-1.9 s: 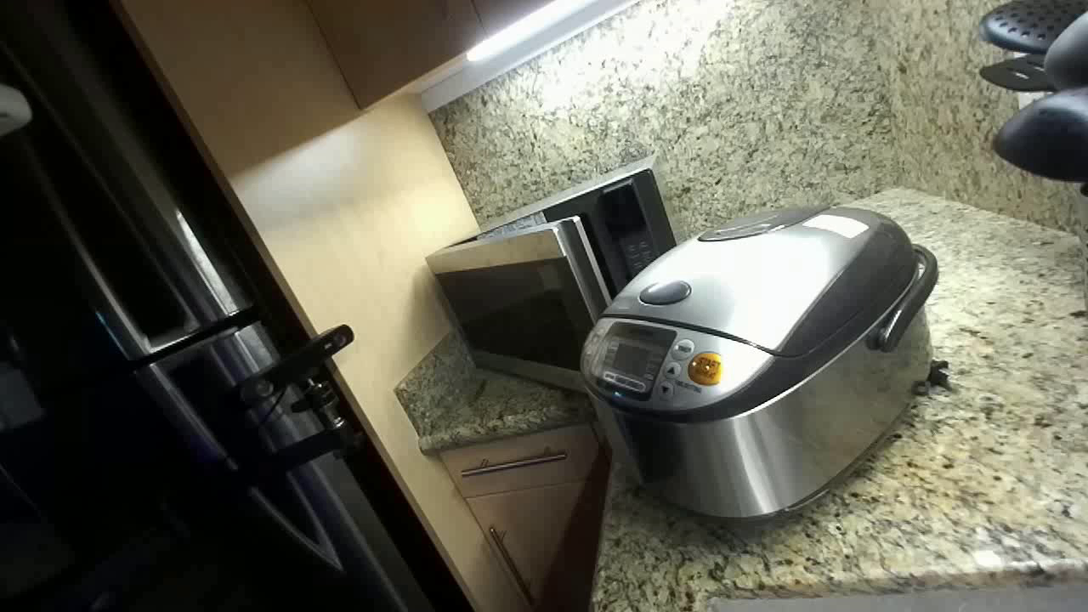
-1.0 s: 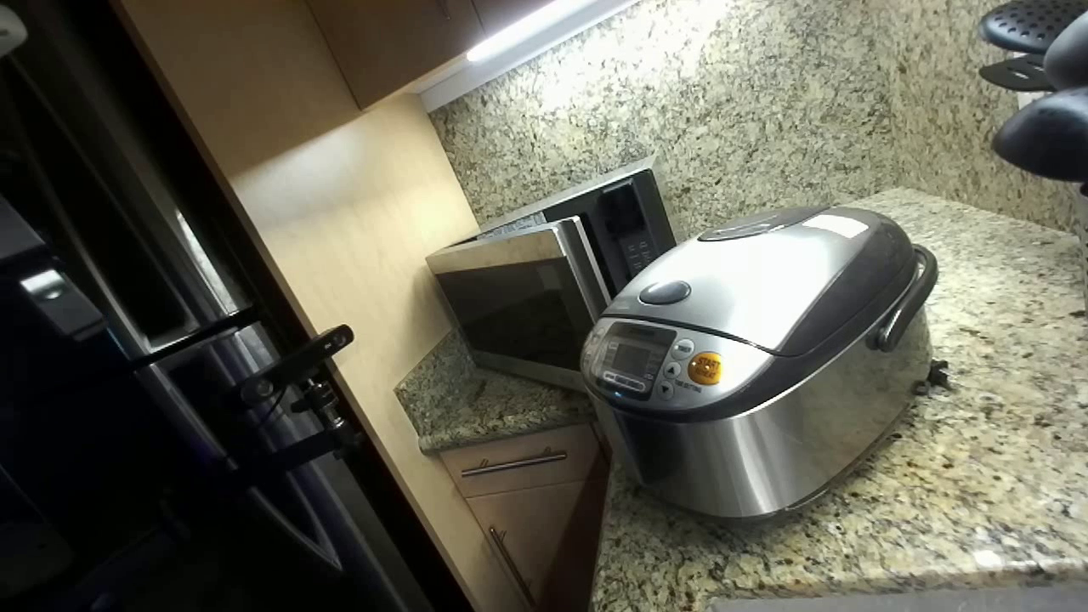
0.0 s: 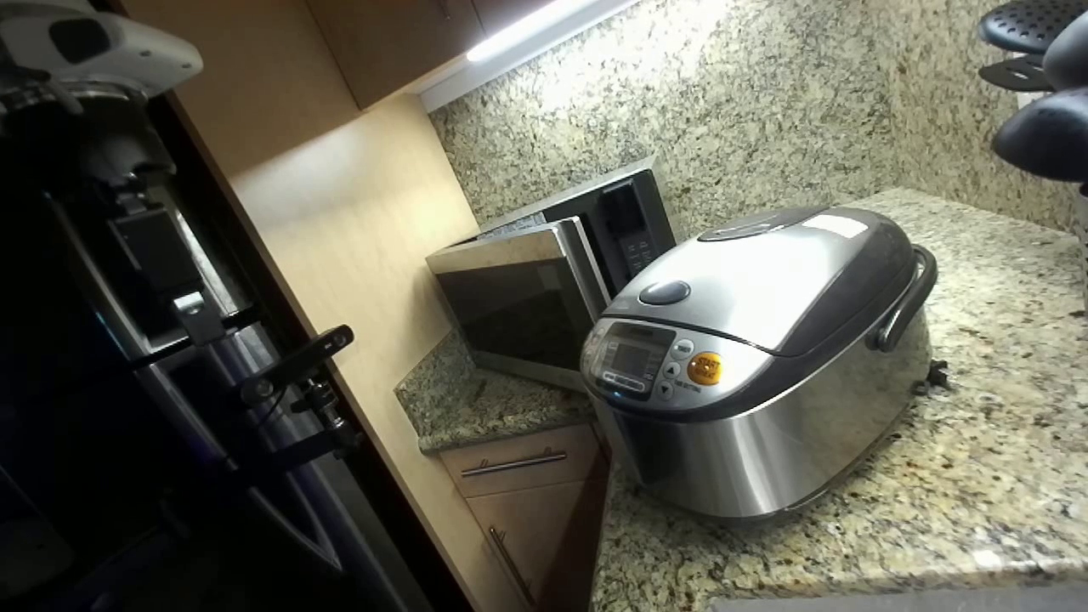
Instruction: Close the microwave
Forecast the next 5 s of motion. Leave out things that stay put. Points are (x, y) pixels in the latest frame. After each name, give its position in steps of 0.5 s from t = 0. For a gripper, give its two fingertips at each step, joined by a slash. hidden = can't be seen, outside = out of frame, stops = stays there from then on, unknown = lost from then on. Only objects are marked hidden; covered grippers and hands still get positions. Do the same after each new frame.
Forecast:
microwave door: (525, 311) (525, 311) (525, 311) (525, 311) (525, 311) (525, 311) (525, 311) (525, 311) (527, 309) (534, 301) (543, 290)
gripper: (218, 338)/(215, 338) (221, 335)/(221, 335) (310, 279)/(310, 279) (403, 263)/(403, 263) (454, 264)/(453, 264) (453, 264)/(453, 264) (492, 269)/(492, 270) (534, 266)/(534, 267) (532, 254)/(532, 254) (565, 244)/(565, 244) (588, 217)/(588, 217)

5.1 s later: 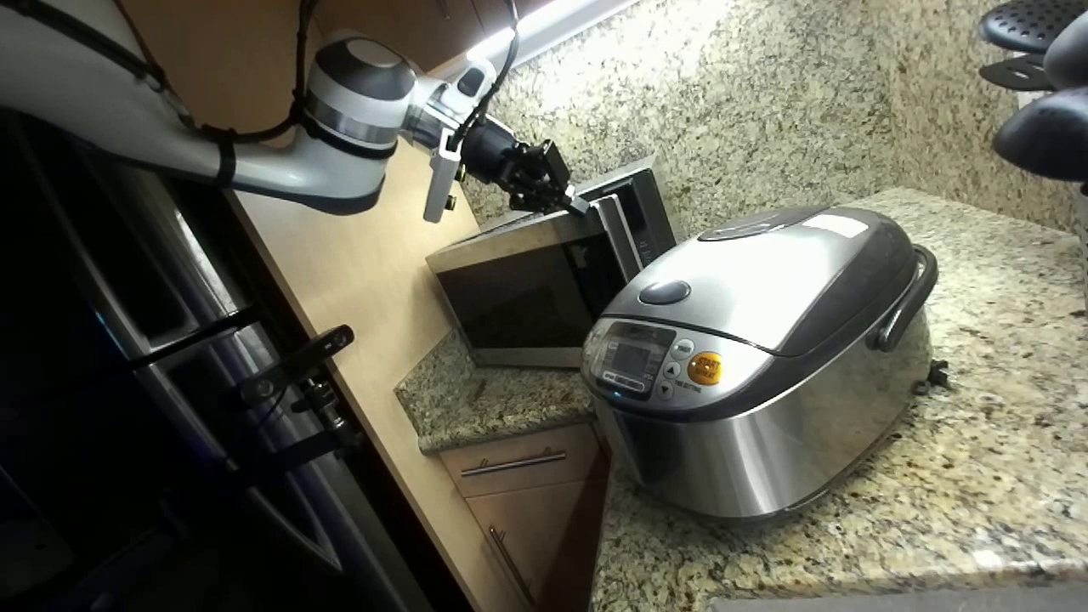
microwave door: (544, 289) (546, 287) (546, 287) (546, 287) (546, 287) (546, 287) (547, 285) (548, 283) (551, 277) (553, 271) (554, 269)
gripper: (585, 213)/(584, 214) (568, 210)/(568, 210) (533, 185)/(533, 185) (530, 225)/(529, 225) (528, 228)/(528, 229) (541, 242)/(541, 242) (561, 242)/(561, 242) (576, 239)/(576, 239) (564, 220)/(563, 220) (576, 233)/(576, 233) (563, 206)/(563, 206)

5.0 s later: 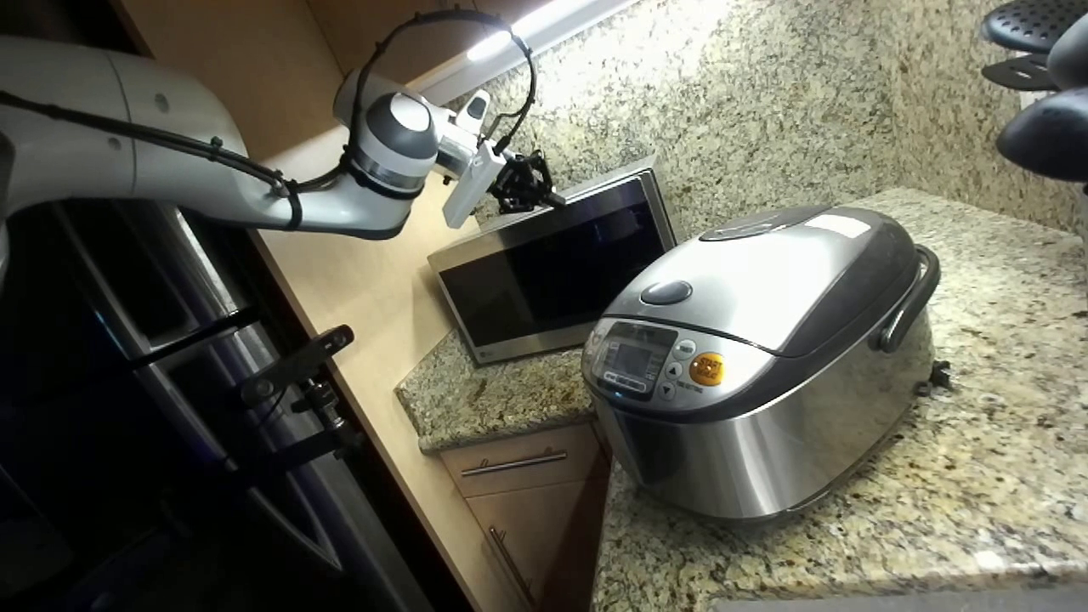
gripper: (563, 206)/(563, 206) (550, 200)/(550, 201) (549, 200)/(549, 200) (547, 197)/(547, 197) (526, 173)/(525, 173) (556, 182)/(556, 183) (588, 208)/(588, 208) stops

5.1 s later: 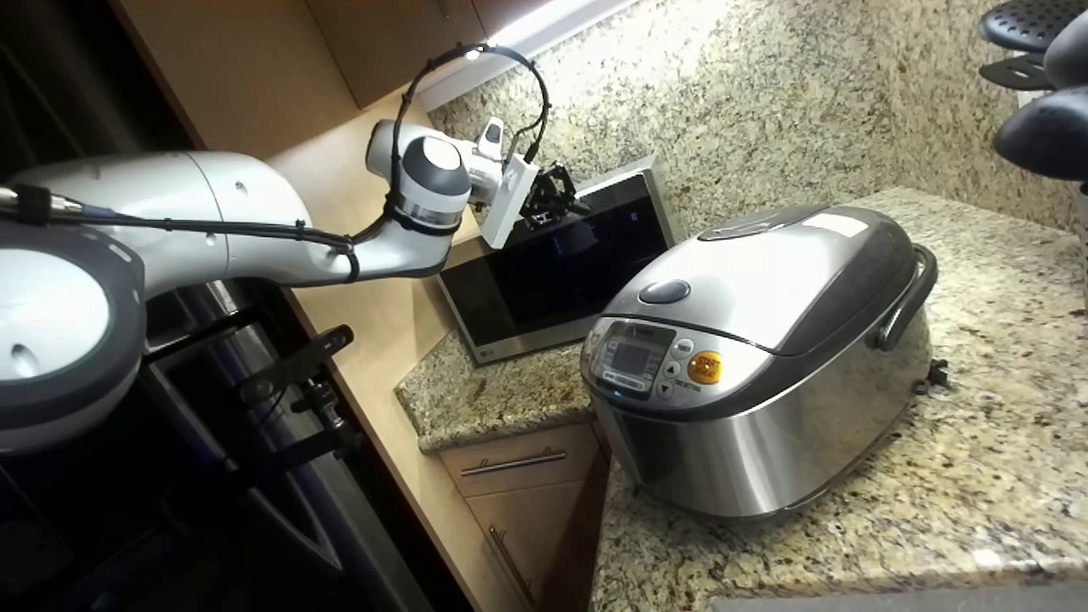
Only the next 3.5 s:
gripper: (586, 211)/(586, 212) (582, 205)/(582, 205) (559, 148)/(559, 148) (573, 139)/(573, 140) stops

